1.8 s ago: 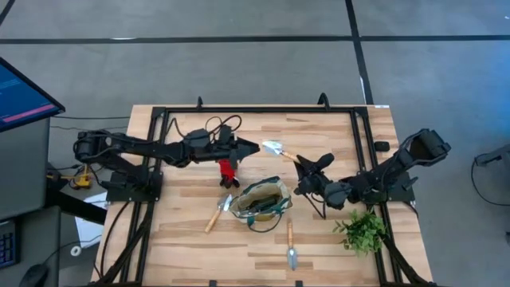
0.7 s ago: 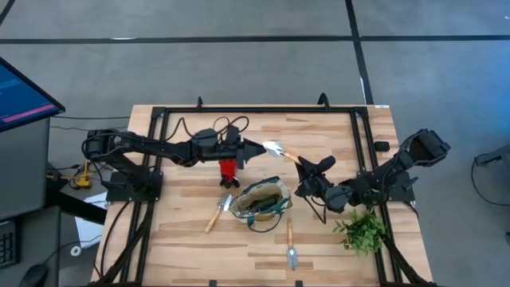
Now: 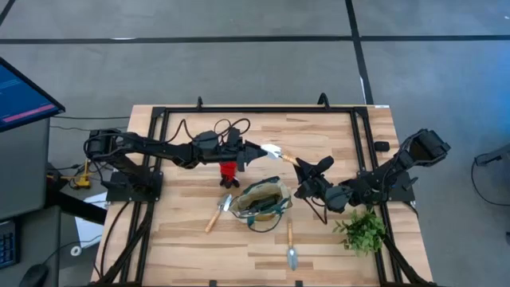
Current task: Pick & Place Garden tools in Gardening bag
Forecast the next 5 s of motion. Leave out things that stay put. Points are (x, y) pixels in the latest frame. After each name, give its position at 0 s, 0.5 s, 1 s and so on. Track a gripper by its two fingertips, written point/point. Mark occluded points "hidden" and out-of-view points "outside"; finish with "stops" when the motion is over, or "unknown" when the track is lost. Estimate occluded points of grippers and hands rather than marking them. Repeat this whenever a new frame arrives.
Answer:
wide trowel with wooden handle: (280, 155) (280, 155) (280, 155) (279, 156) (270, 169) (253, 198) (254, 203) (256, 208) (258, 213) (260, 218) (260, 218)
robot's left gripper: (266, 150)/(267, 152) (270, 151)/(271, 153) (271, 150)/(271, 150) (270, 148)/(270, 148) (250, 159)/(250, 159) (239, 187)/(239, 187) (248, 201)/(248, 201) (248, 200)/(248, 200) (253, 208)/(253, 208) (258, 212)/(258, 212) (262, 207)/(262, 212)

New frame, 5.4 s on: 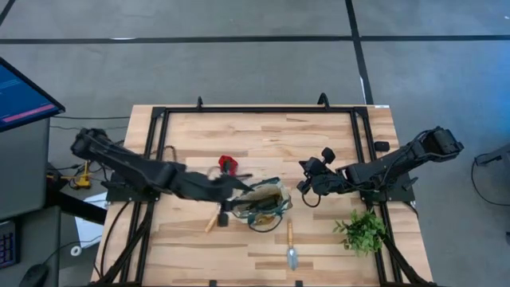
robot's left gripper: (254, 190)/(254, 199) (237, 183)/(237, 183) (219, 176)/(219, 176) (212, 177)/(212, 177) (212, 178)/(212, 179) (212, 179)/(212, 179) (212, 180)/(212, 180) stops
robot's right gripper: (299, 162)/(299, 162) (299, 162)/(299, 162) (298, 165)/(298, 165) (292, 182)/(292, 182) (294, 206)/(294, 206) (292, 222)/(292, 222) (289, 245)/(291, 244) stops

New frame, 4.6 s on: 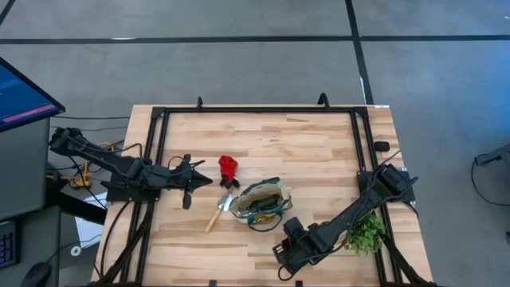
narrow trowel with wooden handle: hidden hidden hidden hidden hidden (304, 235) (298, 221) (286, 205) (275, 189) (271, 182) (269, 180)
robot's left gripper: (212, 181)/(212, 181) (212, 183)/(212, 183) (212, 183)/(212, 183) (213, 186)/(213, 187) (213, 191)/(213, 191) (210, 199)/(210, 199) (216, 194)/(212, 200) (229, 199)/(225, 207) (245, 181)/(243, 191) (254, 177)/(253, 186) (259, 172)/(258, 181)
robot's right gripper: (286, 244)/(292, 241) (287, 245)/(293, 241) (289, 242)/(292, 241) (289, 243)/(292, 242) (288, 243)/(290, 241) (301, 236)/(303, 234) (305, 224)/(307, 222) (287, 208)/(288, 205) (278, 186)/(278, 183) (274, 179)/(275, 177) (273, 183)/(273, 180)

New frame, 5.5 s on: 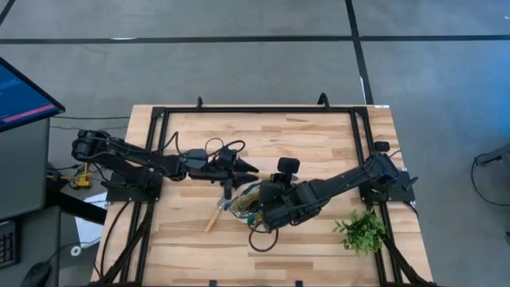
narrow trowel with wooden handle: (268, 177) (267, 174) (266, 170) (266, 169) (266, 169) (267, 168) (252, 164) (244, 165) stops
robot's left gripper: (259, 171)/(259, 177) (258, 164)/(259, 168) (258, 163)/(259, 167) (258, 163)/(259, 167) (258, 165)/(259, 167) (257, 161)/(257, 164) (236, 152)/(236, 155) (228, 158)/(227, 161) stops
robot's right gripper: (271, 178)/(272, 175) (269, 173)/(270, 170) (267, 170)/(268, 167) (266, 169)/(268, 166) (266, 173)/(268, 169) (277, 180)/(279, 172) (292, 185)/(293, 184) (282, 193)/(282, 193) (284, 185)/(284, 185) (270, 182)/(270, 182) (269, 181)/(269, 174)

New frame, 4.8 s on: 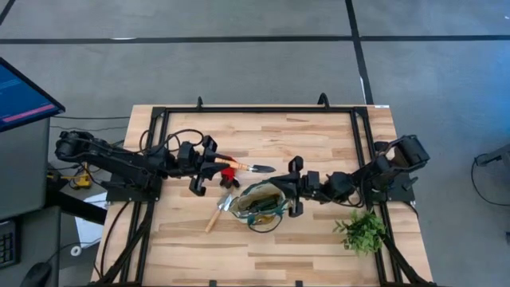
narrow trowel with wooden handle: (246, 166) (246, 166) (246, 167) (245, 167) (258, 166) (284, 183) (302, 205) (300, 199) (293, 199) (286, 203) hidden
robot's right gripper: (270, 180)/(270, 178) (265, 179)/(265, 166) (264, 171)/(264, 167) (264, 170)/(264, 170) (276, 172)/(276, 172) (302, 182)/(302, 182) (313, 203)/(313, 203) (306, 194)/(306, 194) (300, 193)/(300, 193) (295, 198)/(295, 198) (287, 199)/(287, 199)

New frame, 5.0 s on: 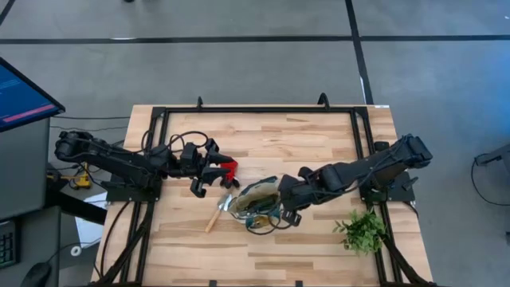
wide trowel with wooden handle: (258, 220) (256, 221) (256, 221) (256, 221) (256, 221) (256, 221) (256, 221) (259, 219) (270, 210) stops
narrow trowel with wooden handle: hidden hidden hidden (278, 205) (279, 206) (279, 206) (279, 206) (280, 202) (283, 185) stops
robot's left gripper: (233, 161)/(231, 169) (234, 161)/(231, 169) (234, 161)/(231, 169) (234, 161)/(231, 169) (235, 182)/(234, 186) (231, 191)/(231, 191) (226, 193)/(226, 193) (236, 200)/(236, 200) (251, 205)/(251, 205) (252, 198)/(252, 198) (246, 197)/(246, 197)
robot's right gripper: (287, 199)/(287, 199) (286, 199)/(286, 199) (285, 204)/(287, 197) (293, 213)/(294, 208) (296, 228)/(296, 228) (284, 232)/(284, 232) (273, 230)/(273, 230) (272, 216)/(272, 216) (281, 197)/(281, 197) (286, 189)/(286, 189) (277, 218)/(277, 218)

